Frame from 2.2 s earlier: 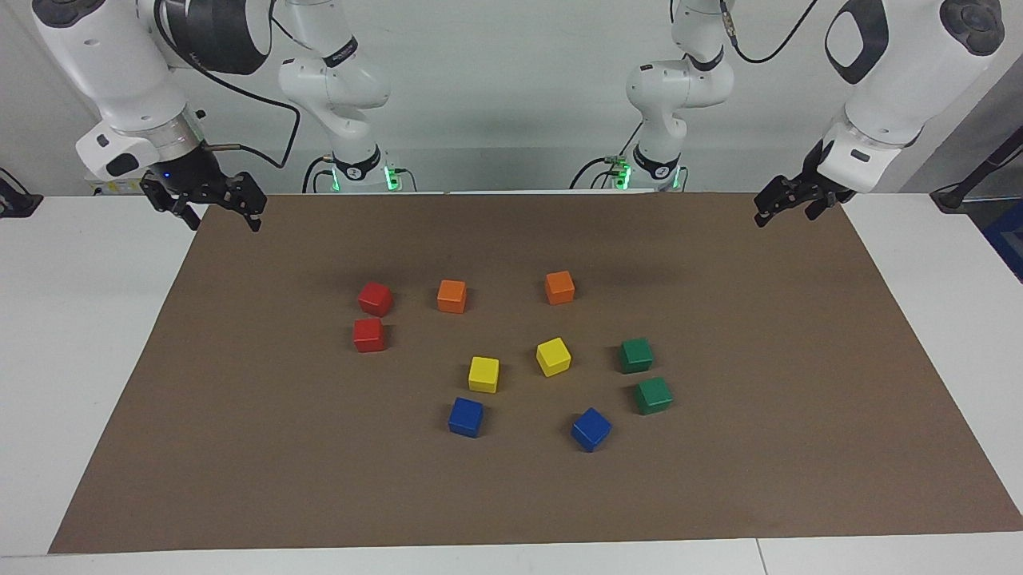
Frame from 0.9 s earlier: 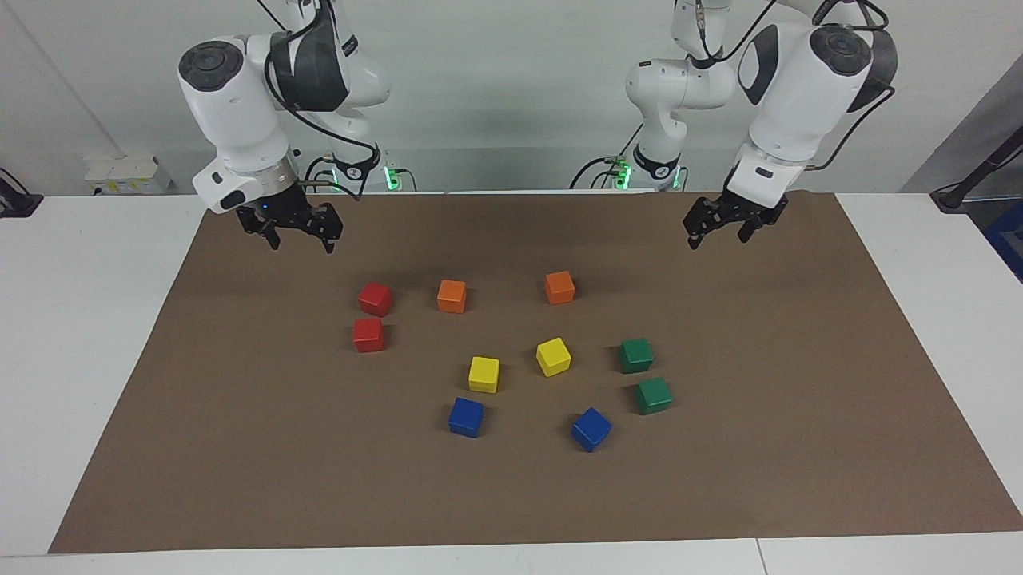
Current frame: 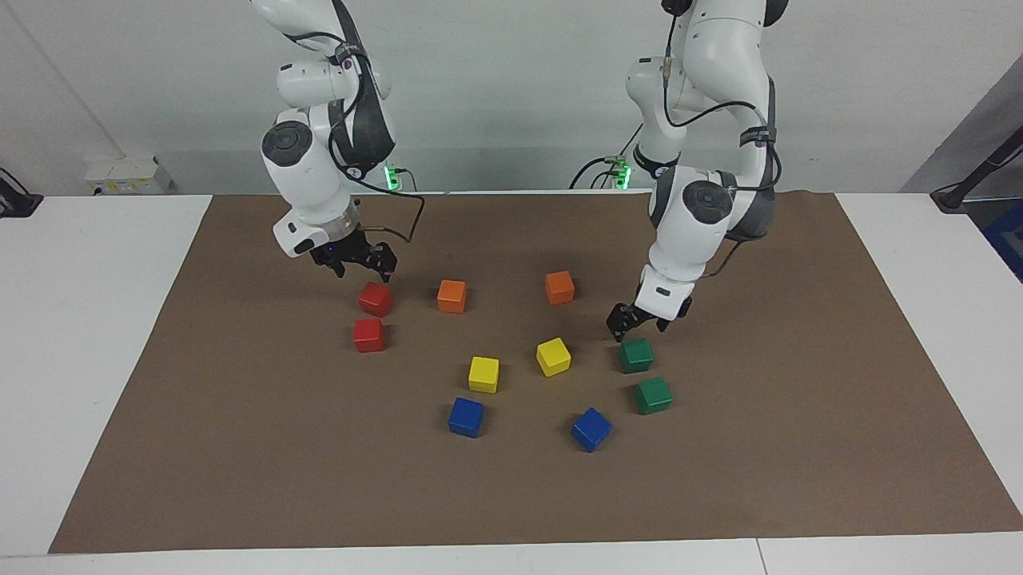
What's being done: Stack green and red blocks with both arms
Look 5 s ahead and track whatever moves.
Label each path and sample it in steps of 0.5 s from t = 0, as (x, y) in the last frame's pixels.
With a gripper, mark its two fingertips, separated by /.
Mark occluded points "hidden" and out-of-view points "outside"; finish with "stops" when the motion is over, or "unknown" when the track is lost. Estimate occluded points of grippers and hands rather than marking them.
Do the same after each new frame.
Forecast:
red block: (376, 299) (376, 299) (377, 299) (382, 296) (319, 283) (256, 304) (254, 329) (262, 337) stops
green block: (636, 355) (636, 355) (636, 355) (635, 357) (693, 353) (779, 341) (804, 343) stops
robot's left gripper: (620, 340)/(659, 330) (618, 362)/(656, 350) (617, 365)/(652, 353) (619, 364)/(642, 358) (661, 364)/(684, 358) (771, 344)/(794, 340) (790, 347)/(814, 346) (787, 350)/(813, 350) (796, 330)/(842, 333) (696, 355)/(742, 353) (653, 395)/(697, 389)
robot's right gripper: (344, 275)/(385, 280) (347, 290)/(387, 295) (355, 305)/(391, 309) (374, 303)/(396, 305) (316, 275)/(342, 275) (230, 309)/(258, 308) (240, 335)/(266, 334) (249, 342)/(274, 341) (246, 344)/(275, 343) (242, 335)/(287, 334) (303, 311)/(348, 316)

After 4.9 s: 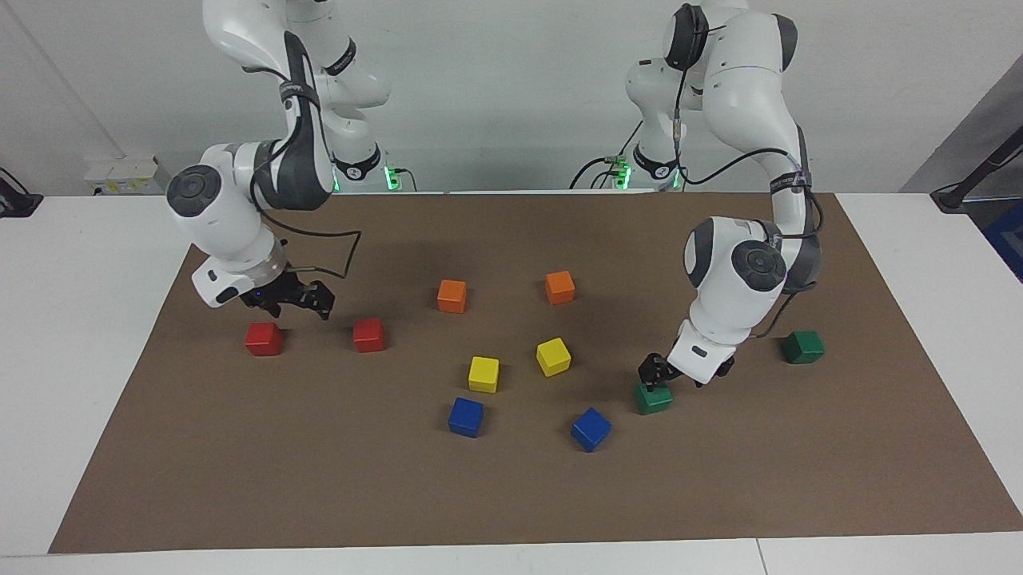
red block: (369, 335) (369, 335) (369, 335) (369, 335) (367, 335) (305, 320) (257, 321) stops
green block: (652, 395) (652, 395) (653, 395) (654, 396) (678, 395) (799, 353) (824, 344) stops
robot's left gripper: (653, 389)/(697, 384) (650, 401)/(693, 392) (636, 404)/(679, 396) (642, 407)/(667, 402) (658, 407)/(683, 401) (784, 359)/(812, 357) (808, 347)/(835, 349) stops
robot's right gripper: (279, 315)/(324, 317) (344, 310)/(387, 317) (342, 320)/(385, 324) (342, 327)/(385, 329) (353, 337)/(380, 338) (298, 318)/(325, 319) (229, 320)/(258, 319) (236, 327)/(263, 326) stops

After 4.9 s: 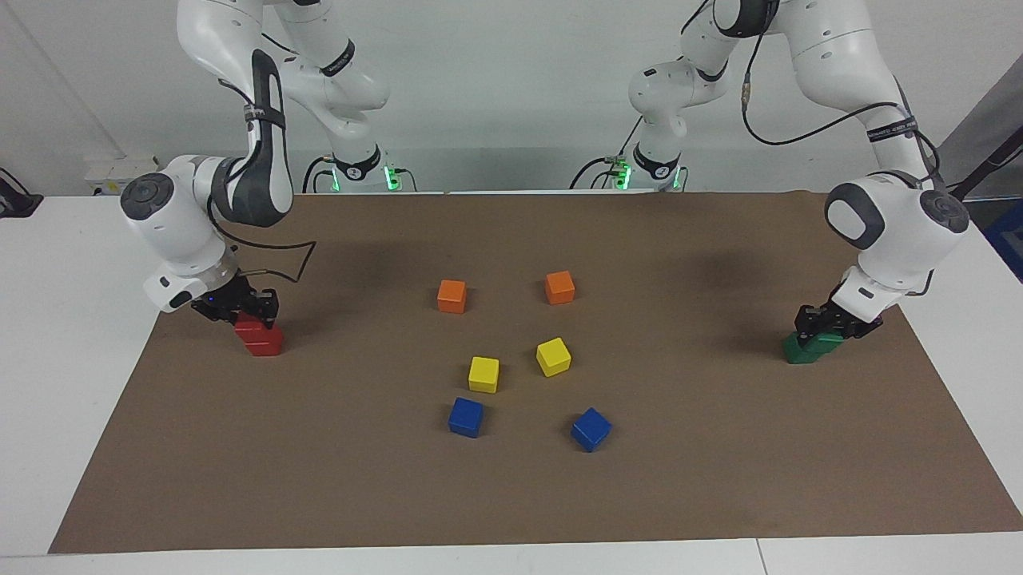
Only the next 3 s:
robot's left gripper: (804, 344)/(829, 345) (804, 346)/(830, 347) (800, 342)/(845, 344) (822, 315)/(872, 317) (814, 249)/(863, 247) (800, 227)/(849, 226) (799, 218)/(849, 217)
robot's right gripper: (242, 327)/(269, 326) (243, 327)/(269, 326) (240, 326)/(266, 326) (231, 325)/(272, 324) (225, 321)/(273, 319) (219, 277)/(273, 274) (196, 217)/(253, 215)

